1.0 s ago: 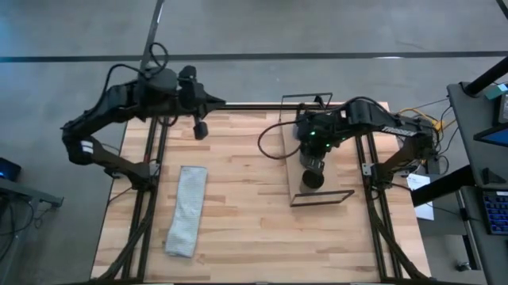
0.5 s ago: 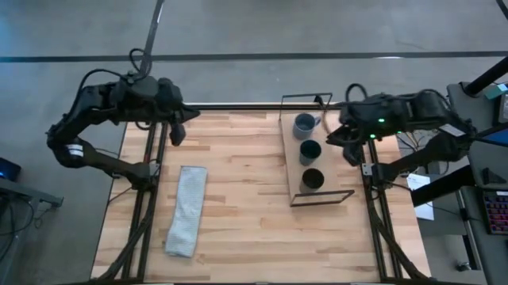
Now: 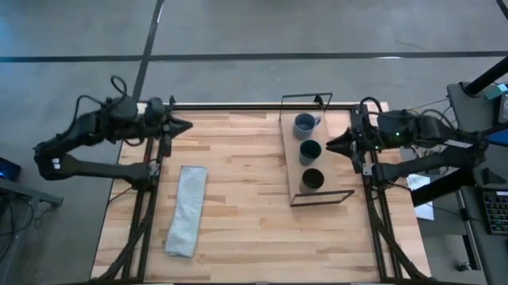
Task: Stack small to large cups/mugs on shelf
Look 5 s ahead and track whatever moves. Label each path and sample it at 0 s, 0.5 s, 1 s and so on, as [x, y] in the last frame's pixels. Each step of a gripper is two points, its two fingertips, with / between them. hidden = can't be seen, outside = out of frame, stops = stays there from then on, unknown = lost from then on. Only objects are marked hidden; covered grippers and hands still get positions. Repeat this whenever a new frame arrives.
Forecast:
robot's left gripper: [193, 123]/[193, 123] [191, 135]/[191, 135] [189, 143]/[189, 143] [194, 149]/[194, 149] [200, 156]/[200, 156] [201, 157]/[201, 157] stops
robot's right gripper: [327, 147]/[327, 144] [329, 151]/[329, 148] [328, 156]/[327, 153] [324, 158]/[324, 156] [322, 161]/[321, 159] stops

